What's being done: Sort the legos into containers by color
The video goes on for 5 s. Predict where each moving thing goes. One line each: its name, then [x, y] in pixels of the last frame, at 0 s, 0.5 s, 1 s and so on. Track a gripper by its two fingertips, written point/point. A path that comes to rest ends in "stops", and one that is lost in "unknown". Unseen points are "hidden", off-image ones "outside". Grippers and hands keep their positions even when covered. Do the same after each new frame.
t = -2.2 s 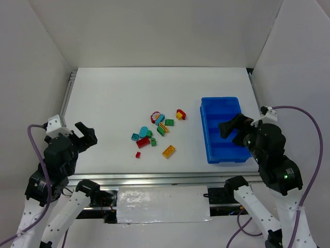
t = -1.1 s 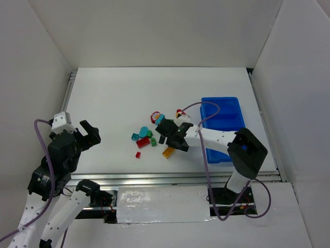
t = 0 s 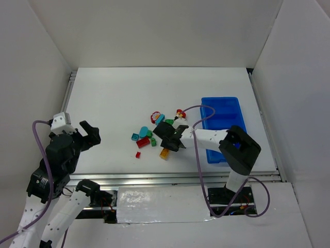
long orange-yellow brick: [165, 153] [203, 116] [222, 102] [224, 105] [223, 107] hidden hidden hidden hidden hidden hidden
red arch brick: [181, 114] [181, 114] [181, 114] [181, 114] [181, 114] [181, 114] [181, 114] [181, 114] [181, 114] [183, 113] [173, 118]
small yellow curved brick: [179, 116] [179, 116] [179, 116] [179, 116] [179, 116] [179, 116] [179, 116] [179, 116] [179, 116] [180, 115] [170, 121]
robot's left gripper: [78, 134]/[98, 127] [78, 134]/[98, 127] [79, 134]/[98, 127] [81, 133]/[100, 127] [82, 133]/[101, 127] [83, 132]/[103, 127] [84, 132]/[103, 127] [84, 132]/[104, 127] [84, 132]/[104, 127] [84, 132]/[104, 127] [97, 128]/[114, 123]
robot's right gripper: [166, 144]/[172, 146] [213, 99]/[217, 104] [230, 97]/[233, 102] [228, 93]/[235, 102] [168, 84]/[186, 82] [171, 109]/[185, 103] [178, 113]/[187, 109] [177, 118]/[186, 114] [178, 118]/[186, 115] [178, 116]/[185, 114] [170, 114]/[178, 113]

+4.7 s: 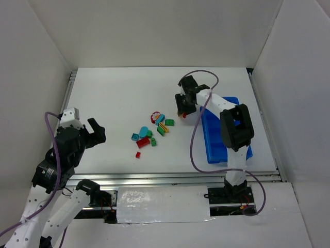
red arch brick: [183, 113] [166, 122] [153, 130] [154, 129] [153, 129] [151, 128] [150, 128] [150, 128] [155, 136] [159, 144] [162, 149]
small yellow curved brick: [180, 114] [163, 126] [151, 135] hidden [150, 134] hidden hidden hidden [152, 142] [155, 146] [156, 150]
robot's left gripper: [84, 132]/[104, 127] [115, 122]/[128, 118] [140, 132]/[150, 130] [148, 133]/[157, 133] [139, 131]/[148, 129] [140, 131]/[150, 129] [146, 129]/[152, 128] [147, 129]/[152, 128] [148, 133]/[152, 134] [157, 142]/[157, 147] [158, 144]/[158, 149]
robot's right gripper: [179, 114]/[187, 113] [160, 128]/[168, 126] [150, 138]/[158, 136] [151, 137]/[159, 135] [149, 137]/[157, 135] [147, 138]/[155, 135] [147, 135]/[155, 132] [147, 134]/[156, 131] [155, 141]/[166, 131] [157, 152]/[161, 138] [159, 151]/[160, 145]

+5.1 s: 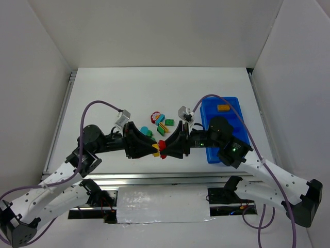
red arch brick: [162, 149] [187, 116] [224, 117] [228, 122] hidden [231, 125] stops
small yellow curved brick: [156, 150] [146, 141] [137, 142] [137, 143] [142, 140] [152, 143] [157, 145] [159, 142] [200, 101] [218, 103] [220, 105]
robot's left gripper: [156, 143]/[157, 149] [146, 135]/[148, 140] [135, 137]/[140, 140] [136, 137]/[140, 140] [139, 135]/[144, 139] [154, 138]/[156, 145] [158, 139]/[159, 148] [154, 129]/[160, 148] [119, 113]/[137, 113] [102, 129]/[121, 130] [104, 132]/[124, 133]
robot's right gripper: [160, 151]/[160, 144] [184, 114]/[190, 114] [228, 111]/[233, 116] [225, 109]/[233, 120] [200, 103]/[213, 112] [167, 130]/[173, 136] [152, 143]/[155, 148] [152, 141]/[154, 143] [197, 98]/[201, 102] [218, 99]/[222, 103] [220, 104]/[225, 108]

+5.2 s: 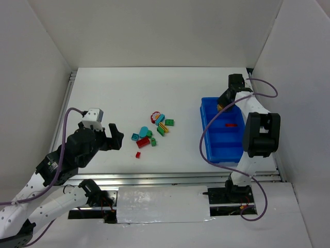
small yellow curved brick: [220, 106] [220, 107] [219, 108] [214, 112] hidden [214, 112] stops
yellow brick with black stripes: [163, 128] [163, 128] [163, 128] [163, 128] [163, 128] [163, 128] [164, 128] [166, 130] [167, 134] [165, 138] [165, 144]
green curved brick: [160, 131] [160, 131] [160, 131] [160, 131] [160, 131] [160, 131] [160, 131] [162, 133] [163, 139] [163, 146] [162, 151]
robot's left gripper: [104, 132]/[124, 133] [105, 133]/[125, 134] [106, 133]/[125, 135] [107, 133]/[126, 135] [93, 134]/[113, 132] [95, 134]/[115, 132] [97, 134]/[117, 133] [98, 134]/[118, 133] [142, 141]/[154, 138] [159, 141]/[167, 140] [162, 141]/[166, 140]
robot's right gripper: [220, 103]/[224, 108] [221, 105]/[225, 109] [222, 105]/[226, 109] [219, 100]/[228, 110] [159, 111]/[174, 107] [159, 129]/[171, 124] [159, 131]/[167, 126] [161, 132]/[168, 128] [160, 145]/[165, 139] [162, 145]/[167, 139] [161, 144]/[168, 138]

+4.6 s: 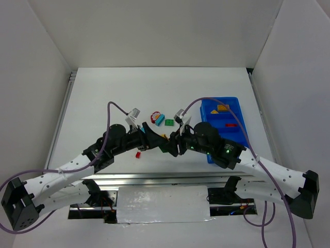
yellow brick with black stripes: [165, 139] [165, 146] [164, 153] [164, 156] [163, 156] [189, 118] [212, 106] [216, 110] stops
green curved brick: [163, 147] [162, 153] [160, 158] [159, 161] [158, 160] [152, 154] [145, 152] [144, 151] [147, 148] [151, 147] [153, 148]
robot's left gripper: [160, 142]/[167, 140] [162, 141]/[166, 141] [161, 149]/[163, 155] [162, 153]/[162, 160] [161, 153]/[162, 159] [152, 147]/[154, 154] [144, 144]/[149, 149] [142, 144]/[147, 149] [142, 140]/[147, 143] [154, 142]/[156, 148] [156, 144]/[158, 149]
robot's right gripper: [162, 145]/[168, 139] [158, 147]/[170, 136] [168, 153]/[172, 138] [166, 162]/[164, 151] [162, 160]/[161, 154] [177, 128]/[179, 125] [218, 105]/[222, 110] [218, 94]/[227, 107] [173, 125]/[182, 123] [162, 159]/[158, 145] [156, 156]/[154, 149]

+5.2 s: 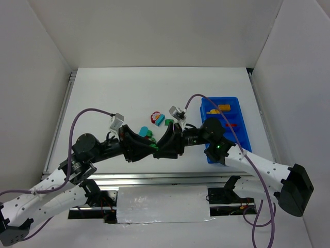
green curved brick: [154, 148] [165, 143] [212, 123] [230, 118] [232, 118] [231, 118] [231, 123] [230, 131] [225, 136] [225, 136] hidden
robot's left gripper: [155, 143]/[157, 149] [144, 131]/[150, 137] [116, 124]/[133, 126] [99, 134]/[118, 134] [98, 135]/[117, 135] [98, 135]/[117, 135] [98, 135]/[118, 135] [99, 136]/[118, 136] [100, 136]/[119, 136] [96, 136]/[116, 135] [92, 137]/[111, 134]
robot's right gripper: [153, 155]/[151, 149] [152, 153]/[152, 148] [210, 114]/[215, 118] [230, 114]/[235, 120] [232, 113]/[236, 119] [231, 114]/[235, 119] [232, 120]/[236, 125] [230, 128]/[233, 133] [229, 124]/[235, 134] [197, 113]/[212, 122] [166, 117]/[182, 117]

